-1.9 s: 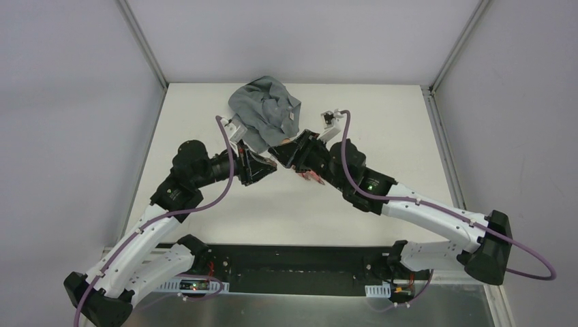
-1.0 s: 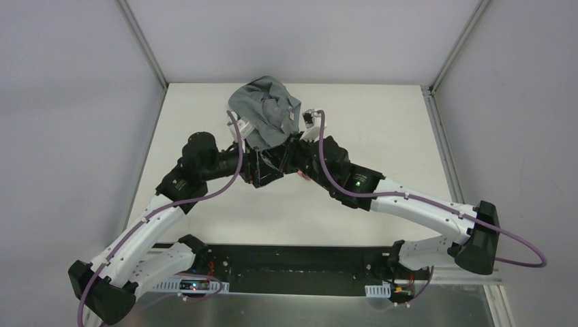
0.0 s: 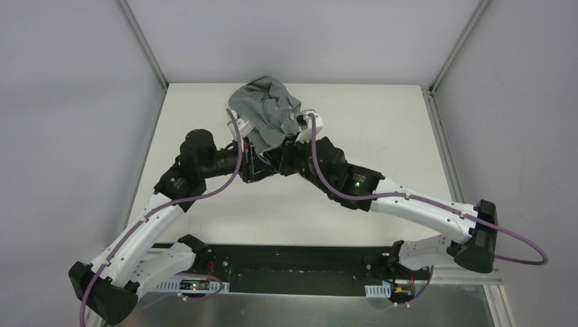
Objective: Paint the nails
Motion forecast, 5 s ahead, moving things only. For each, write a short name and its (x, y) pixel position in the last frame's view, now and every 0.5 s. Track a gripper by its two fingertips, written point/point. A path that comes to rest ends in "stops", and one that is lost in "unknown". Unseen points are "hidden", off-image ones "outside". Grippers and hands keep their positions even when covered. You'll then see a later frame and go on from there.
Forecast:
nail polish bottle: hidden (276, 172) (276, 184) (274, 187) (276, 184) (277, 182) (277, 182) (276, 182) (273, 178) (266, 165) (265, 166)
white brush cap: hidden (271, 164) (274, 175) (276, 177) (276, 174) (276, 173) (275, 174) (275, 174) (273, 170) (266, 154) hidden
robot's left gripper: (276, 165)/(278, 167) (279, 171)/(281, 174) (279, 185)/(279, 189) (279, 180)/(277, 196) (280, 179)/(279, 188) (281, 179)/(281, 186) (281, 184)/(281, 188) (279, 197)/(278, 201) (278, 177)/(278, 182) (268, 163)/(271, 166) (269, 163)/(271, 167)
robot's right gripper: (267, 151)/(270, 150) (269, 156)/(271, 155) (269, 171)/(270, 169) (273, 172)/(274, 170) (273, 171)/(274, 169) (273, 169)/(274, 168) (273, 172)/(274, 170) (273, 186)/(273, 184) (280, 164)/(287, 155) (264, 154)/(276, 151) (258, 150)/(269, 148)

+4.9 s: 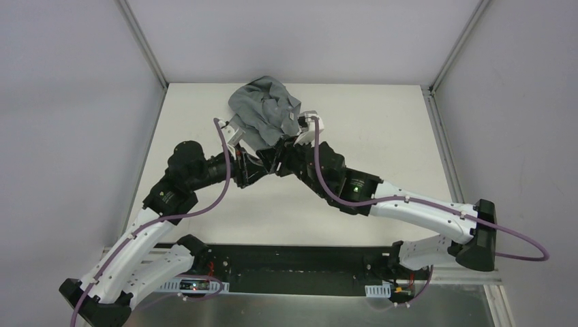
nail polish bottle: (265, 166) (266, 166) (271, 168) (275, 180) (274, 188) (272, 184) (263, 164) stops
white brush cap: hidden hidden (267, 159) (273, 171) (273, 179) (272, 175) (261, 154) stops
robot's left gripper: (268, 163)/(271, 167) (269, 164)/(272, 168) (274, 168)/(276, 172) (279, 182)/(280, 186) (279, 191)/(278, 196) (277, 184)/(278, 189) (266, 163)/(268, 167) stops
robot's right gripper: (258, 150)/(269, 148) (264, 149)/(265, 149) (267, 152)/(269, 151) (271, 168)/(272, 166) (270, 179)/(271, 177) (276, 174)/(287, 156) (268, 156)/(284, 149) (261, 153)/(274, 149) (261, 151)/(271, 148) (260, 149)/(267, 148) (262, 149)/(265, 148)

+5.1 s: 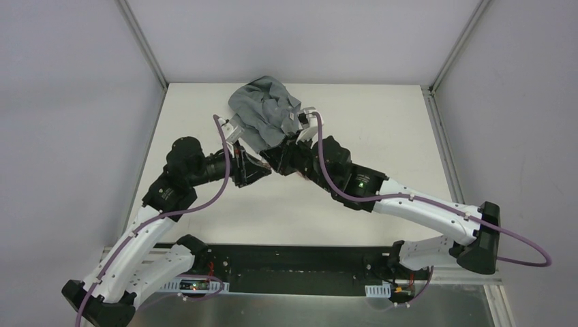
nail polish bottle: (266, 166) (273, 177) (273, 182) (271, 175) (268, 167) (268, 167) (268, 167) (271, 171) (273, 182) (272, 186) (272, 187)
white brush cap: (264, 156) (271, 168) (272, 173) (270, 166) (267, 158) (266, 157) (266, 158) (268, 161) (270, 173) (272, 176) (273, 177)
robot's left gripper: (269, 166)/(272, 169) (277, 177)/(278, 181) (277, 189)/(276, 193) (276, 183)/(276, 187) (271, 166)/(273, 170) (271, 166)/(273, 169) (271, 166)/(273, 169) (274, 170)/(276, 173) (277, 182)/(278, 186) (276, 193)/(275, 197) (277, 190)/(276, 194)
robot's right gripper: (263, 150)/(266, 149) (271, 163)/(273, 161) (271, 177)/(272, 174) (275, 175)/(283, 162) (270, 155)/(280, 151) (262, 152)/(271, 150) (263, 151)/(266, 151) (266, 155)/(269, 154) (269, 168)/(271, 166) (268, 181)/(268, 178) (268, 183)/(272, 172)

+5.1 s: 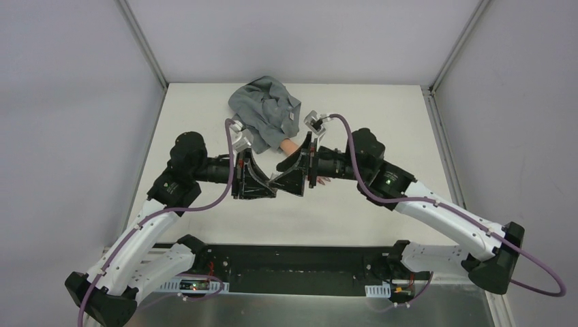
nail polish bottle: (272, 187) (272, 171) (270, 168) (269, 168) (272, 174) (274, 180) (273, 185) (271, 179) (268, 166) stops
white brush cap: (273, 177) (271, 162) hidden (266, 158) (269, 165) (271, 171) (272, 176) (272, 170) (266, 156) (264, 152) (264, 152)
robot's left gripper: (277, 188)/(277, 192) (275, 170)/(277, 173) (272, 166)/(274, 169) (272, 167)/(274, 170) (274, 170)/(276, 172) (277, 180)/(278, 184) (277, 187)/(276, 191) (276, 179)/(276, 183) (269, 163)/(272, 166) stops
robot's right gripper: (269, 182)/(276, 167) (271, 156)/(285, 150) (256, 153)/(271, 151) (265, 153)/(267, 152) (266, 154)/(268, 153) (269, 167)/(270, 166) (268, 176)/(269, 174) (279, 171)/(285, 160) (281, 152)/(290, 149) (260, 153)/(269, 151) (261, 151)/(269, 150)

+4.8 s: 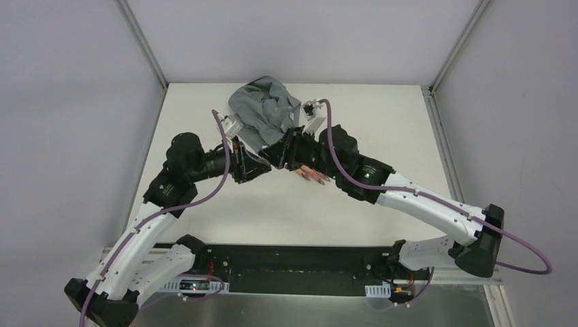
nail polish bottle: (266, 163) (267, 163) (271, 169) (273, 181) (273, 179) (273, 174) (272, 167) (271, 166) (273, 171) (273, 187) (273, 190)
white brush cap: (264, 152) (264, 153) (268, 160) (272, 172) (272, 170) (273, 164) (270, 157) (268, 157) (269, 163) (273, 177) (274, 179)
robot's left gripper: (269, 162)/(271, 165) (269, 162)/(272, 165) (273, 167)/(274, 170) (276, 182)/(277, 185) (276, 187)/(276, 191) (276, 175)/(277, 178) (274, 166)/(276, 169) (274, 166)/(275, 169) (275, 172)/(276, 175) (277, 189)/(277, 193) (277, 192)/(276, 196)
robot's right gripper: (260, 151)/(269, 150) (261, 149)/(266, 148) (266, 153)/(269, 152) (271, 168)/(272, 166) (271, 174)/(272, 171) (281, 155)/(291, 150) (269, 154)/(279, 153) (265, 153)/(268, 152) (268, 158)/(269, 157) (270, 177)/(271, 175) (272, 182)/(272, 175)

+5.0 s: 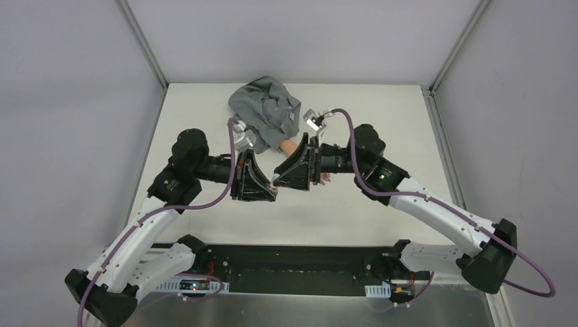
nail polish bottle: (273, 190) (274, 172) (266, 162) (266, 162) (266, 163) (272, 171) (273, 178) (273, 181) (275, 178) (276, 180) (275, 187)
white brush cap: (275, 179) (274, 162) (265, 153) hidden (264, 154) (269, 162) (270, 168) stops
robot's left gripper: (277, 192)/(276, 196) (277, 171)/(278, 175) (268, 163)/(271, 165) (267, 162)/(270, 165) (269, 165)/(272, 167) (276, 173)/(278, 175) (277, 185)/(277, 188) (278, 183)/(278, 187) (280, 179)/(280, 183) (280, 181)/(280, 185) (280, 190)/(279, 194)
robot's right gripper: (273, 181)/(274, 171) (293, 154)/(303, 156) (278, 151)/(290, 156) (259, 147)/(270, 149) (264, 148)/(265, 148) (267, 155)/(269, 154) (265, 168)/(266, 167) (268, 167)/(269, 165) (271, 162)/(272, 161) (271, 165)/(272, 163) (271, 168)/(272, 166)

